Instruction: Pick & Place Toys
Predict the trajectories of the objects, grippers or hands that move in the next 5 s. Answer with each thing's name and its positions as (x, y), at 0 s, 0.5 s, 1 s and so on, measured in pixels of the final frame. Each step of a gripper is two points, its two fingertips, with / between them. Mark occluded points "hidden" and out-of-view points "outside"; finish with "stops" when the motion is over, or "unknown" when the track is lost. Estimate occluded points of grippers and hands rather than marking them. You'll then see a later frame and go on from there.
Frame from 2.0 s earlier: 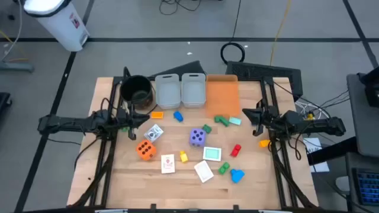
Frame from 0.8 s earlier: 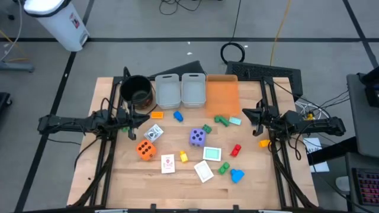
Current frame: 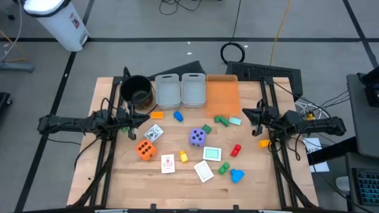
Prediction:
robot's left gripper: (151, 117)/(151, 118) (151, 117)/(151, 118) (147, 111)/(147, 113) (137, 100)/(137, 102) (126, 92)/(126, 93) (118, 87)/(118, 88) (117, 85)/(116, 86) (138, 86)/(138, 89) (152, 90)/(154, 96) (162, 87)/(166, 94) (175, 90)/(179, 95)
robot's right gripper: (242, 110)/(242, 110) (236, 108)/(236, 108) (228, 98)/(228, 98) (225, 90)/(225, 90) (228, 87)/(228, 87) (228, 87)/(228, 87) (228, 87)/(228, 87) (224, 94)/(225, 91) (219, 102)/(222, 93) (219, 109)/(222, 100) (236, 116)/(239, 107)

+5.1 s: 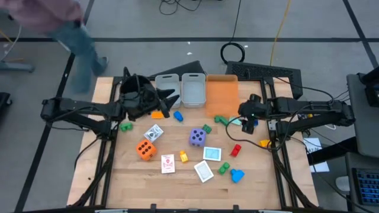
small blue block: (255, 121) (255, 121) (255, 121) (255, 121) (255, 121) (255, 122) (255, 122) hidden hidden hidden (222, 103)
robot's left gripper: (176, 89)/(180, 95) (177, 85)/(181, 90) (178, 85)/(180, 90) (178, 84)/(179, 89) (177, 82)/(179, 88) (177, 82)/(179, 88) (176, 78)/(178, 84) (174, 74)/(177, 80) (177, 79)/(179, 86) (178, 83)/(180, 89) (185, 94)/(187, 100)
robot's right gripper: (240, 121)/(242, 111) (246, 116)/(254, 111) (240, 117)/(247, 115) (253, 123)/(261, 122) (253, 120)/(261, 119) (253, 125)/(261, 124) (253, 125)/(257, 125) (245, 122)/(247, 122) (233, 116)/(235, 116) (228, 115)/(230, 115) (217, 106)/(218, 105)

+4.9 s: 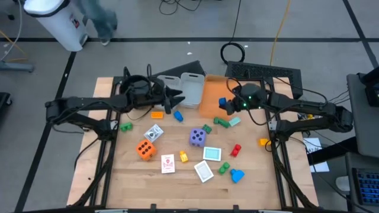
small blue block: (223, 102) (218, 107) (214, 111) (212, 112) (211, 112) (211, 112) (212, 112) (213, 111) (213, 112) (214, 111) (214, 107)
robot's left gripper: (184, 92)/(186, 98) (198, 100)/(199, 106) (208, 105)/(208, 110) (210, 108)/(210, 113) (210, 108)/(211, 113) (211, 111)/(211, 113) (211, 111)/(211, 112) (211, 110)/(211, 112) (211, 110)/(211, 111) (211, 108)/(211, 109) (212, 96)/(211, 99)
robot's right gripper: (219, 106)/(220, 106) (213, 113)/(213, 111) (210, 117)/(210, 114) (210, 119)/(210, 116) (209, 117)/(209, 115) (209, 117)/(209, 115) (209, 117)/(209, 115) (209, 118)/(209, 114) (209, 118)/(209, 112) (210, 114)/(210, 112) (210, 112)/(210, 110)

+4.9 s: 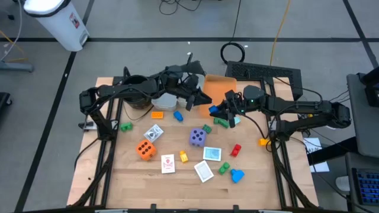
small blue block: (213, 109) (216, 97) (218, 85) (219, 81) (219, 87) (217, 91) (212, 86) hidden hidden hidden hidden
robot's left gripper: (212, 99)/(212, 102) (210, 91)/(210, 94) (213, 88)/(213, 94) (215, 84)/(216, 92) (206, 84)/(208, 90) (205, 80)/(206, 86) (203, 81)/(203, 85) (193, 60)/(193, 65) stops
robot's right gripper: (210, 113)/(210, 111) (210, 105)/(210, 103) (213, 85)/(213, 84) (214, 83)/(214, 82) (216, 90)/(217, 89) (213, 94)/(215, 92) (210, 89)/(211, 87) (212, 93)/(213, 91) (209, 90)/(210, 88) (209, 90)/(210, 88) (209, 89)/(212, 83)

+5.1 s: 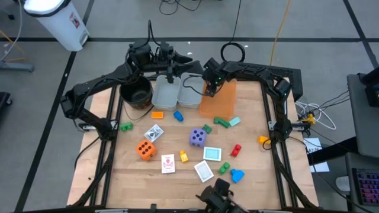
robot's left gripper: (192, 59)/(193, 65) (192, 60)/(192, 66) (186, 66)/(188, 71) (191, 81)/(194, 85) (183, 90)/(186, 94) (180, 100)/(181, 103) (169, 117)/(170, 121) (138, 124)/(141, 127) (124, 121)/(128, 124) (120, 123)/(123, 128) (117, 124)/(120, 129)
robot's right gripper: (208, 90)/(211, 83) (206, 82)/(209, 76) (209, 74)/(212, 70) (218, 89)/(220, 87) (216, 94)/(218, 91) stops

